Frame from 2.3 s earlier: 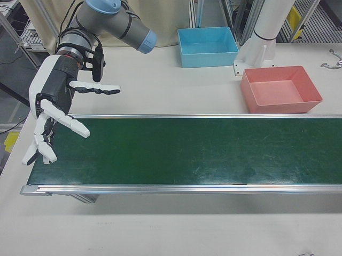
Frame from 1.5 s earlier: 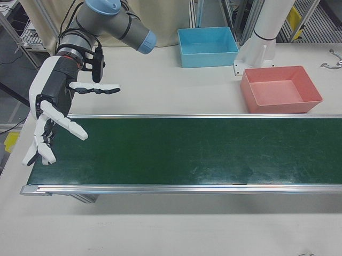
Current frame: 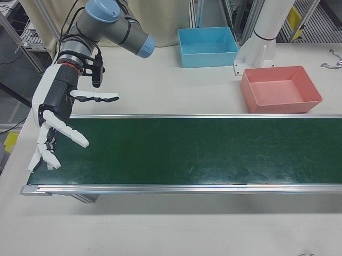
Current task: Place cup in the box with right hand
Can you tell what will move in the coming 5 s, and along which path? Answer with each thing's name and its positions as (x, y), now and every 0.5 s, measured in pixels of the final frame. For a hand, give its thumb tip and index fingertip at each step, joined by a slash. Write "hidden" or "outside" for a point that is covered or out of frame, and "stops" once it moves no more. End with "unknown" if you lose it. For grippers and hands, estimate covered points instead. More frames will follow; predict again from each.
five-fingered robot hand: (119, 97)/(88, 146) (117, 101)/(86, 149) (116, 105)/(85, 153) (116, 108)/(84, 157) (115, 111)/(83, 161) (116, 114)/(84, 164) (123, 115)/(95, 165) (130, 117)/(106, 165) (134, 118)/(111, 166) (136, 118)/(113, 167) (136, 119)/(114, 168)

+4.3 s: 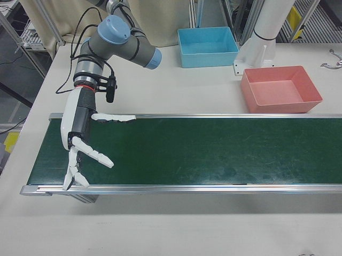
five-fingered robot hand: (136, 118)/(113, 166) (136, 119)/(113, 167) (136, 120)/(114, 169) (137, 121)/(115, 170) (135, 117)/(113, 165) (134, 114)/(111, 161) (132, 112)/(109, 158) (129, 114)/(107, 156) (130, 114)/(109, 157) (131, 114)/(110, 158) (135, 114)/(116, 158)

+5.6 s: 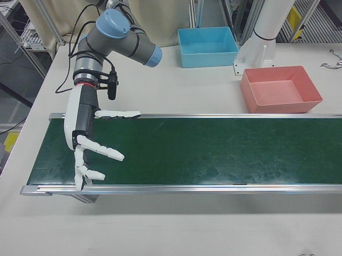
five-fingered robot hand: (141, 114)/(123, 158) (140, 113)/(113, 168) (139, 112)/(108, 171) (138, 110)/(114, 163) (136, 107)/(118, 157) (137, 109)/(117, 161) (137, 112)/(115, 164) (140, 115)/(119, 164) (142, 118)/(126, 162) stops

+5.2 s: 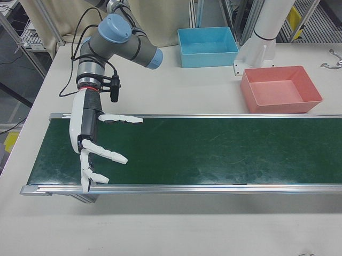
five-fingered robot hand: (143, 121)/(127, 162) (143, 119)/(127, 162) (144, 118)/(127, 162) (143, 120)/(127, 161) (141, 116)/(122, 161) (141, 113)/(122, 159) (144, 112)/(126, 157) (146, 110)/(130, 155) (150, 110)/(135, 155) (155, 110)/(141, 155) (158, 110)/(145, 155)

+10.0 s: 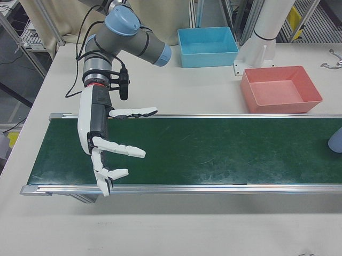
blue plastic cup: (337, 141) (337, 140) (336, 140) (335, 140) (335, 139) (334, 138) (333, 138) (332, 137) stops

